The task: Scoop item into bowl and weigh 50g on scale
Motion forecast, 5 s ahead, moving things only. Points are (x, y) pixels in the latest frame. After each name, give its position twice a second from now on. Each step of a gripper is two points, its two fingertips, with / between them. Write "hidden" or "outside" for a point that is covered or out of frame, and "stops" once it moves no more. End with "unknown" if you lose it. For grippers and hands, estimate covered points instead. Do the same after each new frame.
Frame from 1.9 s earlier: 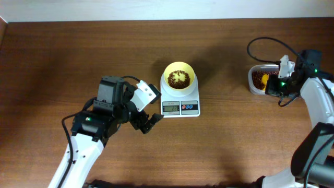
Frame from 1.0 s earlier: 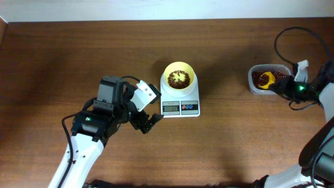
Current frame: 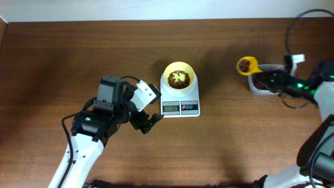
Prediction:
yellow measuring scoop: (250, 67) (206, 72) (195, 73) (189, 70) (187, 69) (187, 70) (187, 72) (185, 74) (184, 72) (201, 60) (217, 48)
robot's right gripper: (255, 75)/(255, 75) (212, 78)/(212, 78) (195, 79)/(195, 79) (193, 76)/(193, 76) (193, 74)/(193, 74) (193, 76)/(193, 76) (194, 77)/(194, 77) (194, 80)/(194, 79) (193, 76)/(193, 76) (193, 74)/(193, 74) (209, 58)/(209, 58)

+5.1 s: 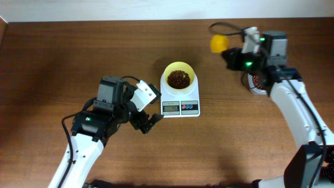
yellow measuring scoop: (221, 45) (268, 64) hidden hidden hidden (267, 78) (269, 79) (269, 77) (251, 65) (210, 61) (188, 66)
robot's right gripper: (225, 53)/(225, 53) (267, 69)/(267, 69) (281, 82)/(281, 82) (267, 80)/(267, 80) (269, 84)/(269, 84) (262, 80)/(262, 80) (267, 82)/(267, 82) (270, 84)/(270, 84) (264, 74)/(264, 74) (215, 67)/(215, 67) (194, 73)/(194, 73)

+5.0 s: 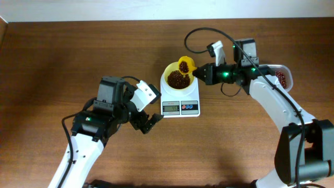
yellow measuring scoop: (188, 66) (188, 65) (187, 63) (186, 62) (186, 62) (190, 67) (216, 66) (242, 65) (267, 65) (276, 68) (275, 68)
robot's right gripper: (194, 73)/(194, 73) (195, 73)/(195, 72) (194, 70)/(194, 70) (194, 70)/(194, 70) (194, 70)/(194, 70) (192, 74)/(192, 74) (192, 74)/(192, 74) (223, 67)/(223, 67) (270, 72)/(270, 72) (280, 77)/(280, 77) (280, 79)/(280, 79)

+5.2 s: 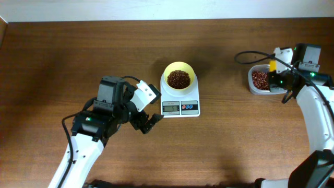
yellow measuring scoop: (273, 68) (216, 68) (181, 69) (181, 72) (181, 75) (177, 77) (176, 81) (180, 76) (182, 76) (193, 78) (235, 72)
robot's right gripper: (276, 78)/(276, 78) (207, 62)/(207, 61) (189, 77)/(189, 77) (187, 79)/(187, 79) (189, 80)/(189, 80) (184, 82)/(184, 82) (182, 87)/(182, 87) (189, 80)/(189, 80) (189, 83)/(189, 83) (188, 81)/(188, 81) (244, 73)/(244, 73)

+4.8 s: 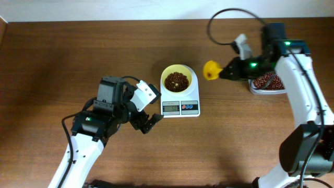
yellow measuring scoop: (214, 71) (266, 74) hidden hidden (266, 79) (264, 86) stops
robot's right gripper: (221, 75)/(221, 75) (269, 78)/(269, 78) (286, 79)/(286, 79) (271, 77)/(271, 77) (265, 77)/(265, 77) (256, 72)/(269, 92) (260, 81)/(279, 98) (271, 82)/(299, 90) (273, 79)/(302, 87) stops

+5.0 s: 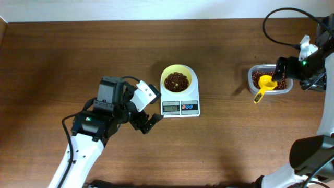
robot's left gripper: (145, 97)/(162, 117) (145, 97)/(162, 117) (148, 98)/(170, 110) (156, 117)/(180, 122) (156, 117)/(180, 122) (149, 114)/(174, 119) (118, 112)/(143, 117) (104, 114)/(131, 118) (100, 112)/(128, 117) stops
robot's right gripper: (273, 79)/(302, 87) (273, 79)/(302, 87) (273, 79)/(302, 87) (273, 79)/(302, 87) (273, 79)/(302, 87) (273, 79)/(302, 87) (273, 79)/(302, 87) (273, 79)/(302, 87) (273, 79)/(302, 87) (273, 79)/(302, 87) (265, 56)/(294, 60)

